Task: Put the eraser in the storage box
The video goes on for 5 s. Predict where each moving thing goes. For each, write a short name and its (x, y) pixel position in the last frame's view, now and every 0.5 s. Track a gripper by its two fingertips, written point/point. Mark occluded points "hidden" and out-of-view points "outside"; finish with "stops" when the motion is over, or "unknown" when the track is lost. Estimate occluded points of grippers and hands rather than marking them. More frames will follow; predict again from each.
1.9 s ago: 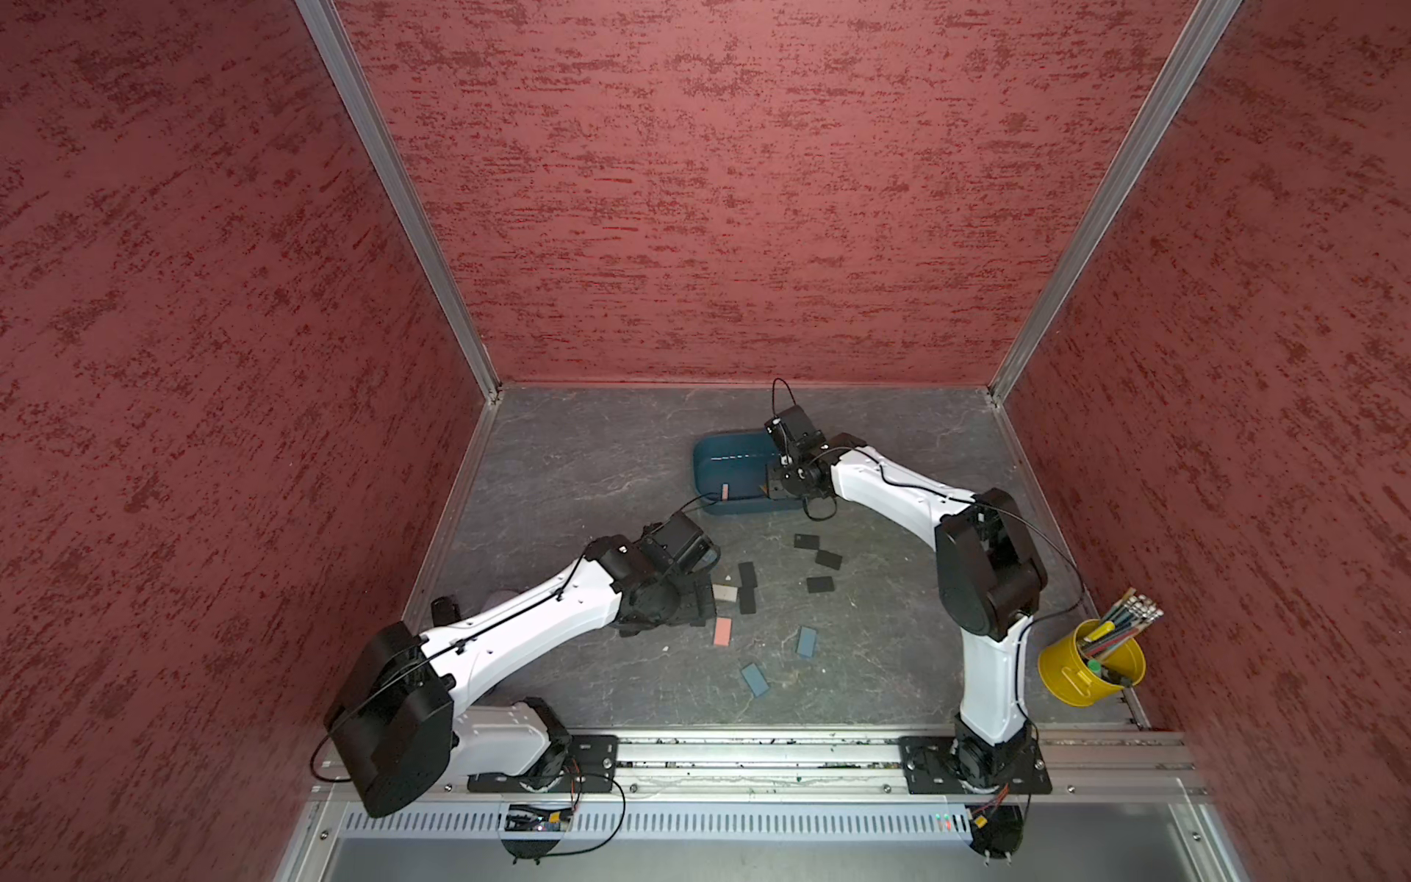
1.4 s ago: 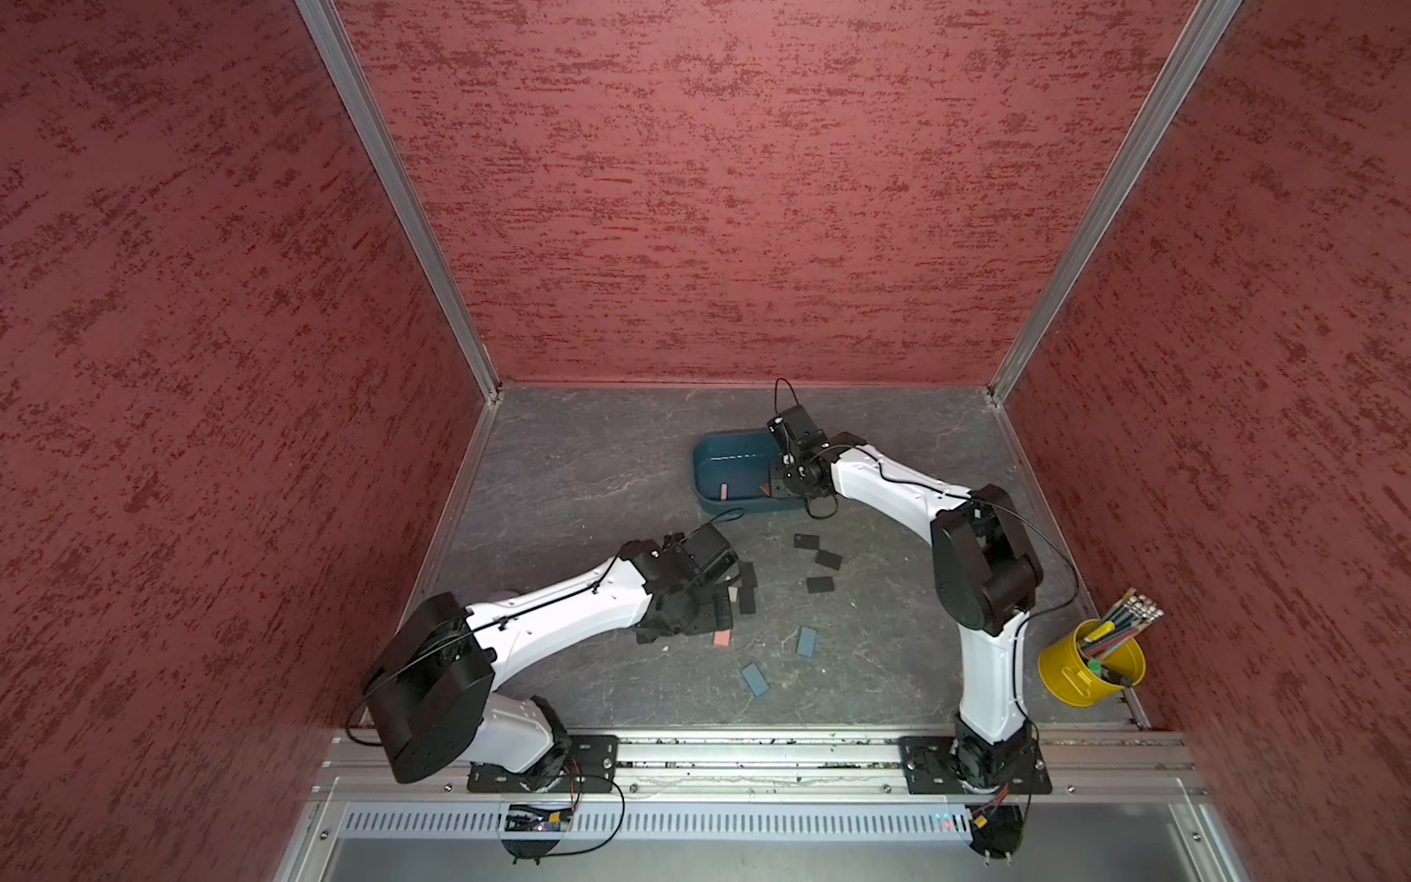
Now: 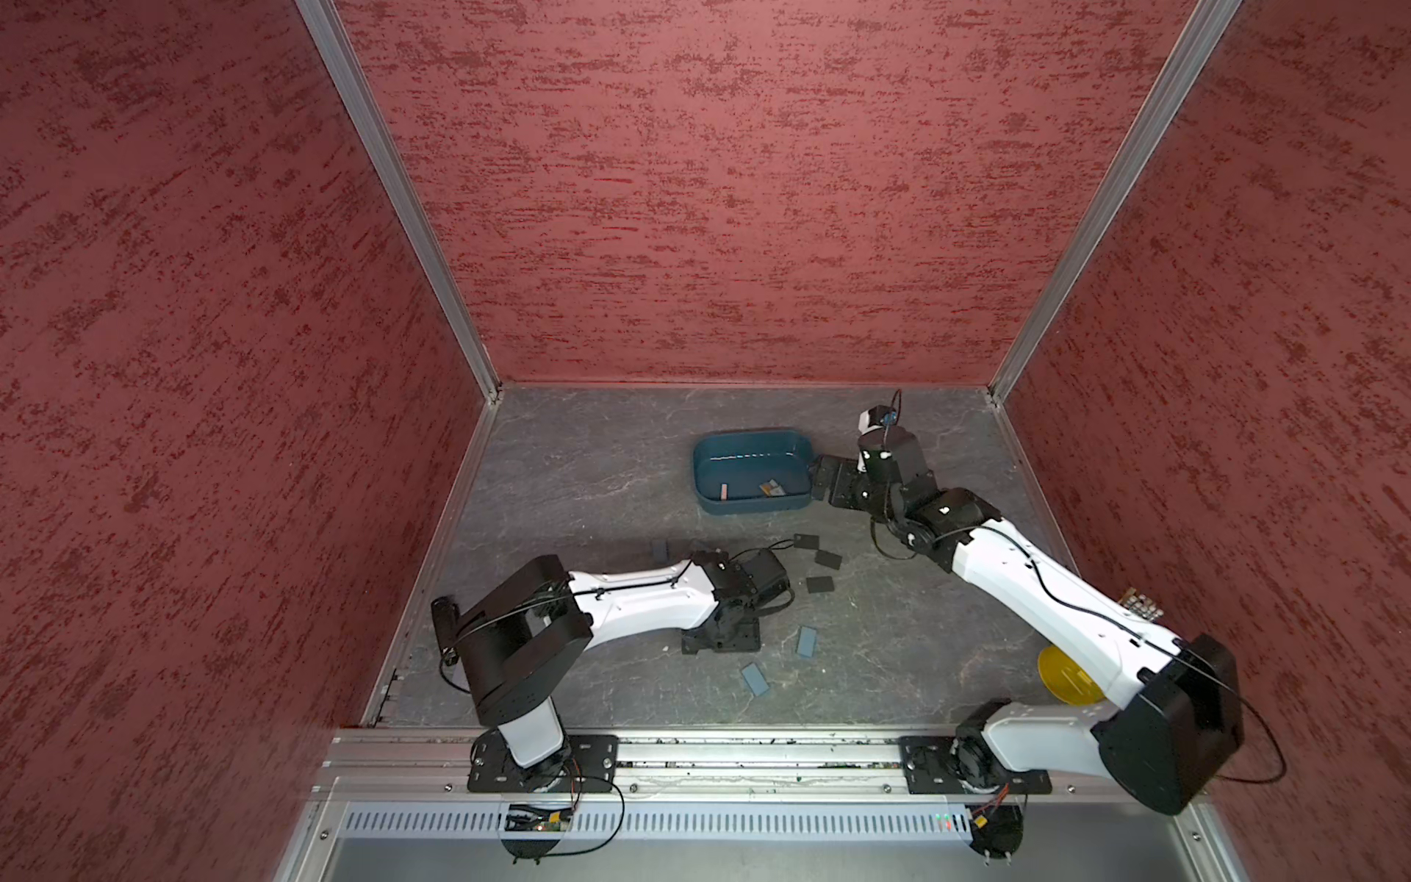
robot's left gripper: (702, 643)/(744, 642) (712, 637)/(742, 637) (715, 636)/(735, 636) (716, 637)/(730, 637) (717, 633)/(730, 633) (712, 628)/(725, 628) (696, 583)/(709, 582) (716, 489)/(729, 488) (710, 468)/(721, 467) (716, 477)/(729, 476) (713, 482)/(741, 480)
robot's right gripper: (812, 465)/(864, 471) (816, 473)/(868, 480) (816, 478)/(867, 485) (817, 503)/(868, 511) (819, 524)/(870, 532) (813, 543)/(863, 551) (801, 558)/(848, 563) (798, 568)/(844, 572) (796, 578)/(841, 580) stops

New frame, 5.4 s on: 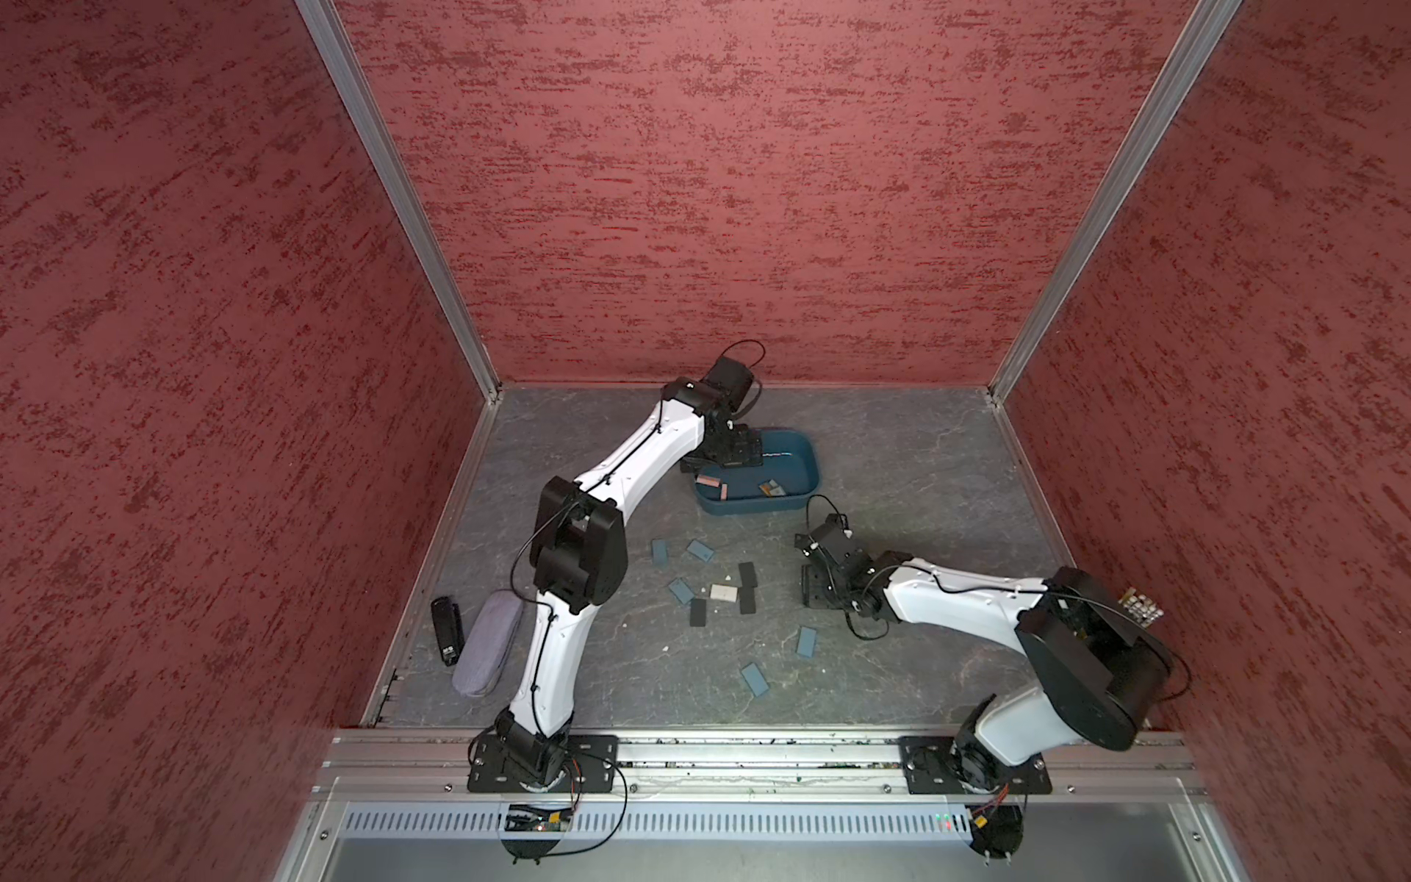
robot's left gripper: (704, 465)/(754, 460) (662, 484)/(717, 475) (608, 546)/(667, 534) (605, 594)/(662, 579) (617, 601)/(673, 586) (626, 610)/(683, 598) (636, 621)/(694, 611) (636, 626)/(692, 615) (635, 627)/(692, 615) (637, 624)/(693, 611) (635, 582)/(688, 568)
robot's right gripper: (804, 585)/(837, 585) (805, 584)/(831, 583) (806, 583)/(826, 582) (807, 583)/(826, 583) (811, 586)/(831, 585) (799, 562)/(820, 561) (771, 511)/(791, 509) (758, 468)/(778, 466) (763, 475)/(782, 474) (754, 473)/(790, 471) (770, 456)/(820, 457)

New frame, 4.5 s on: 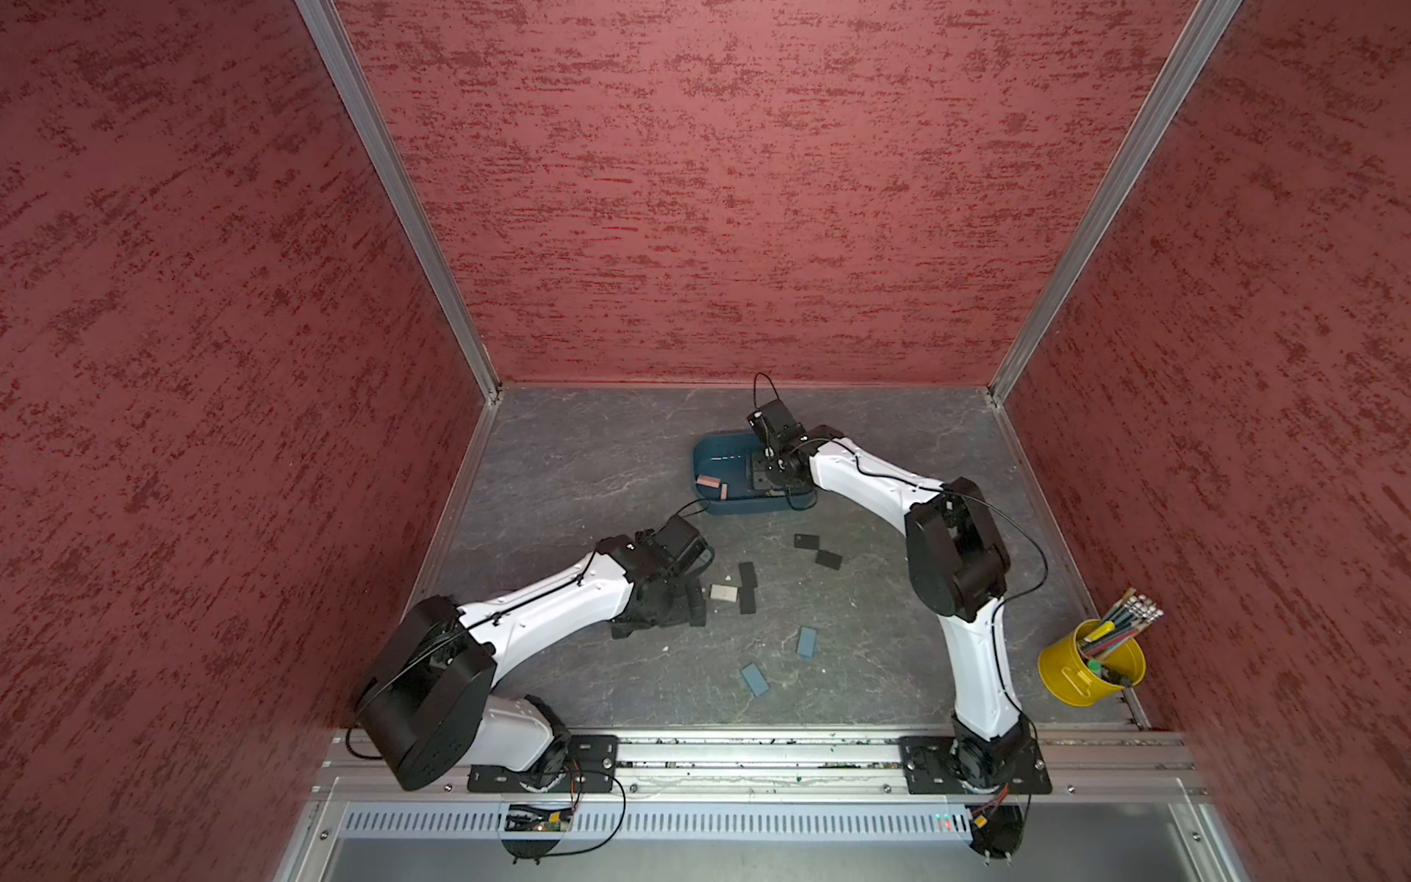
robot's left gripper: (637, 624)/(693, 611) (635, 582)/(688, 568) (635, 564)/(679, 553) (644, 555)/(673, 548) (648, 557)/(667, 553) (652, 556)/(664, 553) (654, 553)/(666, 550) (667, 527)/(679, 525) (704, 478)/(716, 477) (719, 478)/(730, 477) (722, 475)/(735, 474)
robot's right gripper: (754, 473)/(790, 471) (770, 456)/(820, 457) (803, 489)/(853, 491) (803, 502)/(852, 504) (799, 504)/(848, 506) (798, 514)/(847, 518) (804, 531)/(854, 539) (808, 550)/(859, 559) (811, 560)/(857, 568) stops

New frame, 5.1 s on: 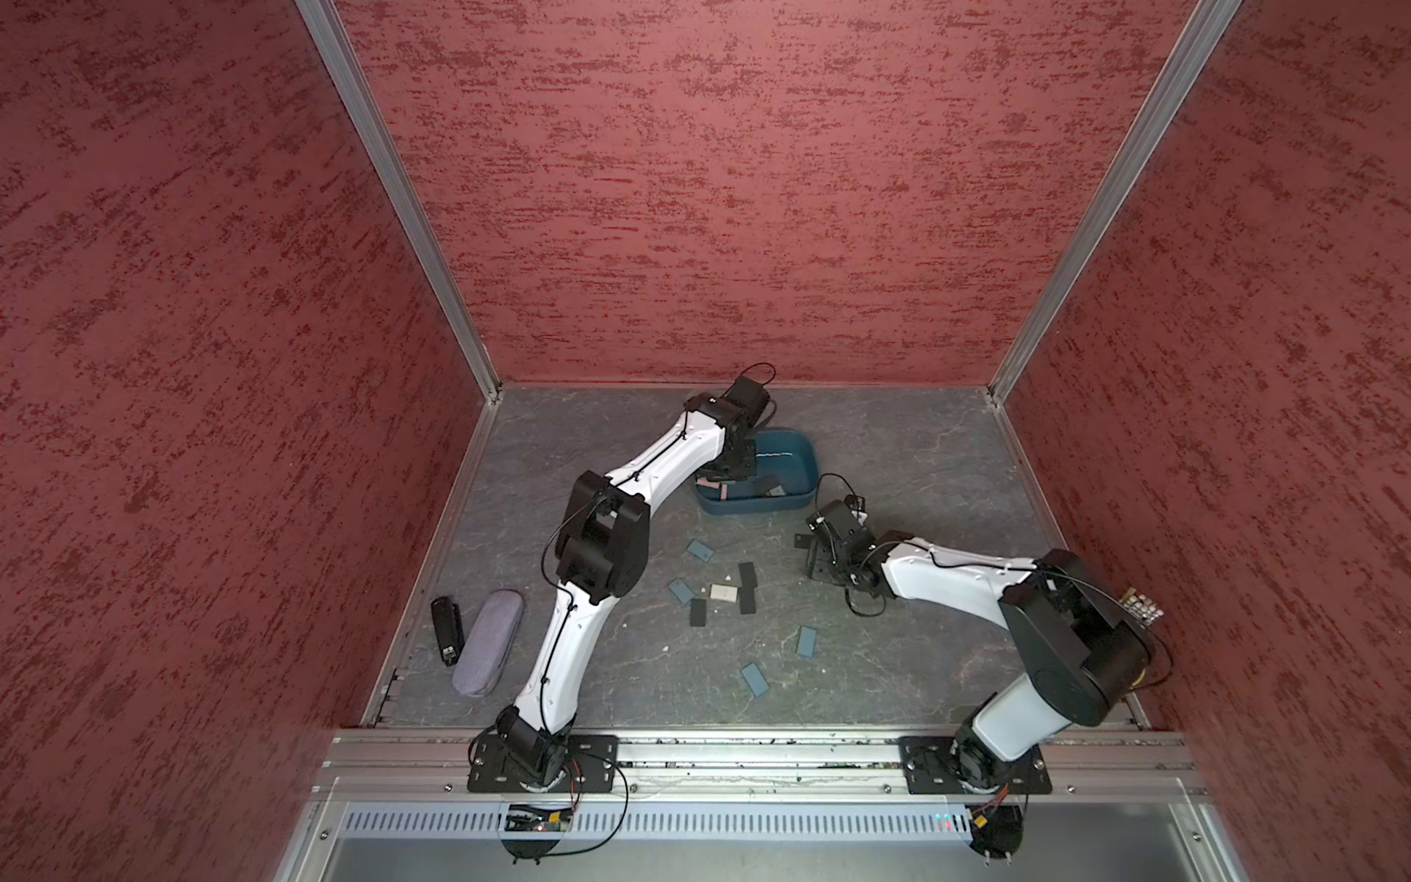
robot's left gripper: (722, 475)/(735, 474) (713, 478)/(741, 477) (703, 480)/(751, 479) (691, 459)/(745, 455) (659, 517)/(716, 512) (647, 551)/(704, 543) (644, 587)/(701, 580) (648, 614)/(705, 606) (658, 629)/(715, 623) (667, 632)/(722, 627) (675, 631)/(722, 627)
robot's right gripper: (811, 559)/(848, 566) (810, 553)/(843, 559) (814, 554)/(842, 560) (817, 556)/(839, 560) (819, 558)/(840, 562) (824, 557)/(846, 562) (820, 539)/(841, 544) (790, 489)/(812, 493) (761, 470)/(781, 472) stops

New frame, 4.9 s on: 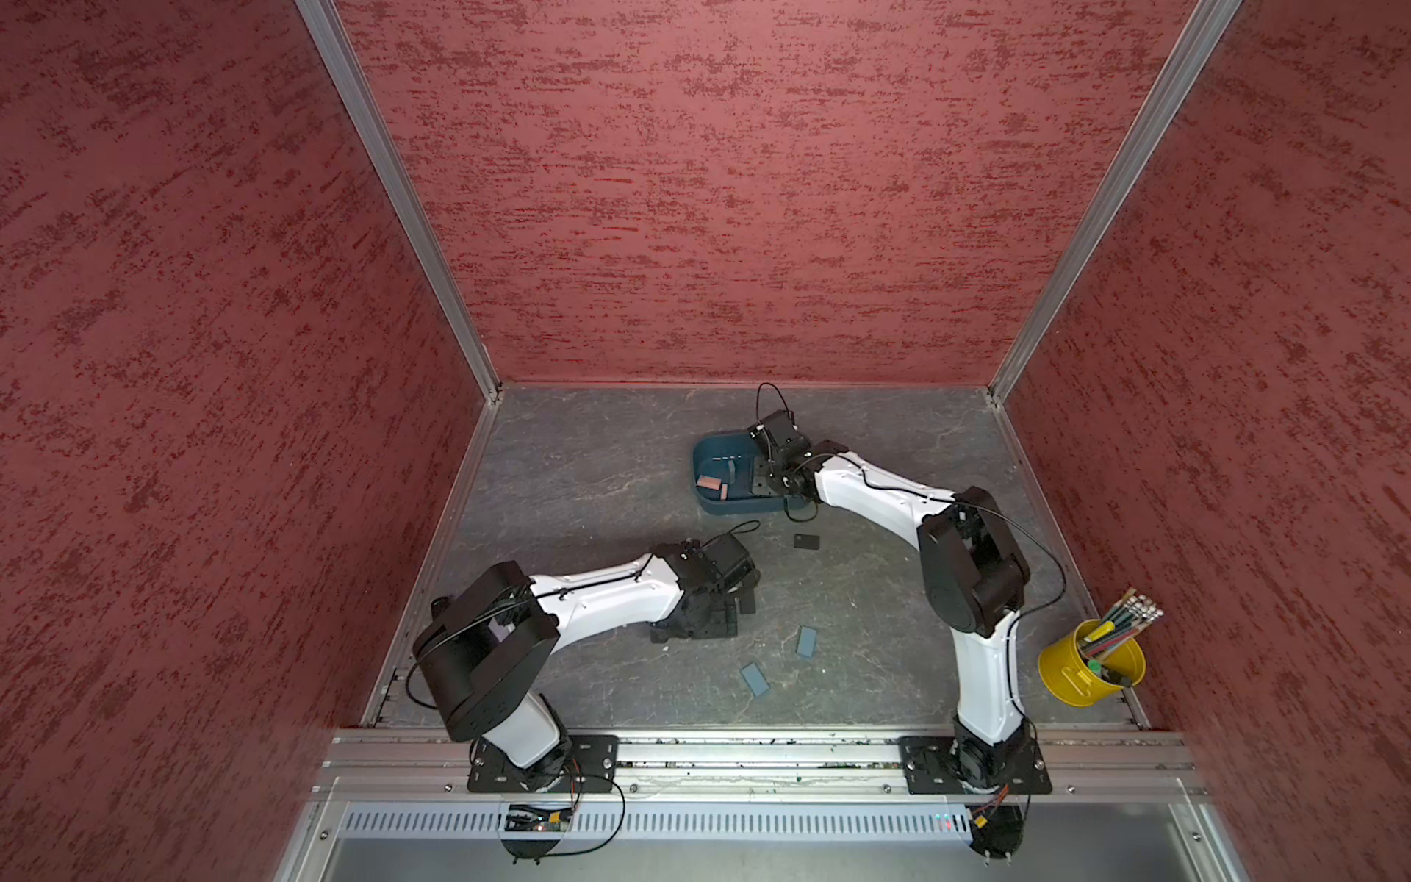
robot's left gripper: (673, 631)/(723, 627) (681, 629)/(718, 626) (688, 627)/(714, 626) (692, 625)/(708, 625) (694, 626)/(706, 625) (702, 624)/(714, 624) (703, 615)/(715, 615) (711, 537)/(723, 537) (717, 489)/(728, 488) stops
robot's right gripper: (755, 474)/(786, 476) (761, 475)/(809, 479) (782, 493)/(832, 498) (797, 518)/(847, 522) (800, 532)/(849, 537) (799, 540)/(847, 546) (797, 541)/(846, 548) (797, 545)/(844, 552) (796, 545)/(844, 552) (796, 545)/(843, 552) (789, 538)/(834, 543)

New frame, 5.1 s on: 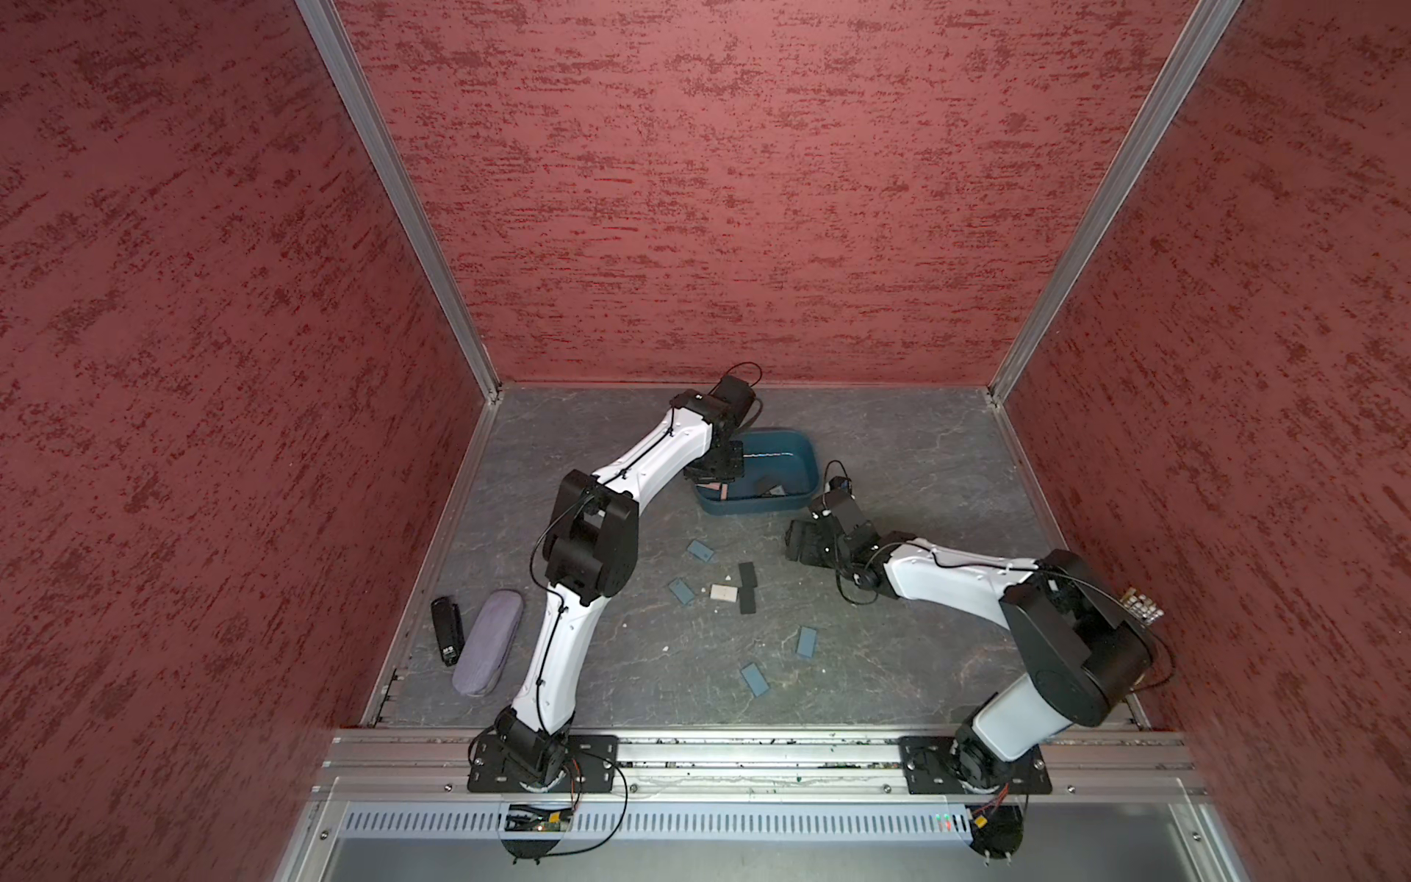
robot's left gripper: (710, 479)/(724, 479) (693, 473)/(742, 470) (678, 480)/(733, 476) (672, 482)/(727, 476) (667, 480)/(721, 470) (668, 480)/(721, 471) (668, 480)/(721, 470) (668, 481)/(721, 471) (668, 481)/(721, 470) (665, 489)/(718, 479) (640, 542)/(695, 528)
robot's right gripper: (787, 535)/(833, 541) (790, 537)/(831, 541) (797, 538)/(829, 542) (795, 537)/(827, 541) (792, 542)/(823, 546) (793, 539)/(818, 543) (795, 539)/(816, 543) (796, 538)/(816, 542) (798, 533)/(818, 537) (791, 499)/(811, 503) (772, 466)/(794, 469)

